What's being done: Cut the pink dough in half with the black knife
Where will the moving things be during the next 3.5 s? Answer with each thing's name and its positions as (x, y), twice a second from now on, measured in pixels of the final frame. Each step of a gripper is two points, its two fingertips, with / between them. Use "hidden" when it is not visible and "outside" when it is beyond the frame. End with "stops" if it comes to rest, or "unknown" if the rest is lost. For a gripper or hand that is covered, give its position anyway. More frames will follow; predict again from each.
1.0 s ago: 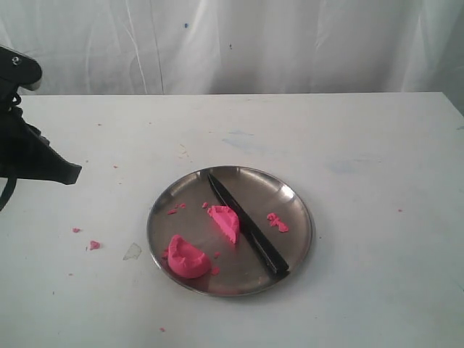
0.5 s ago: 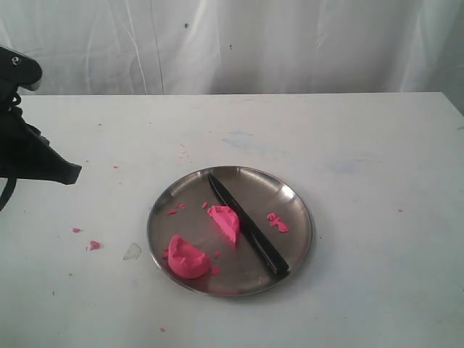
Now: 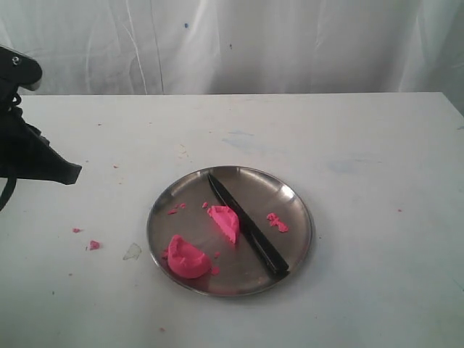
robot's left gripper: (38, 143)/(42, 144) outside outside outside outside outside outside outside

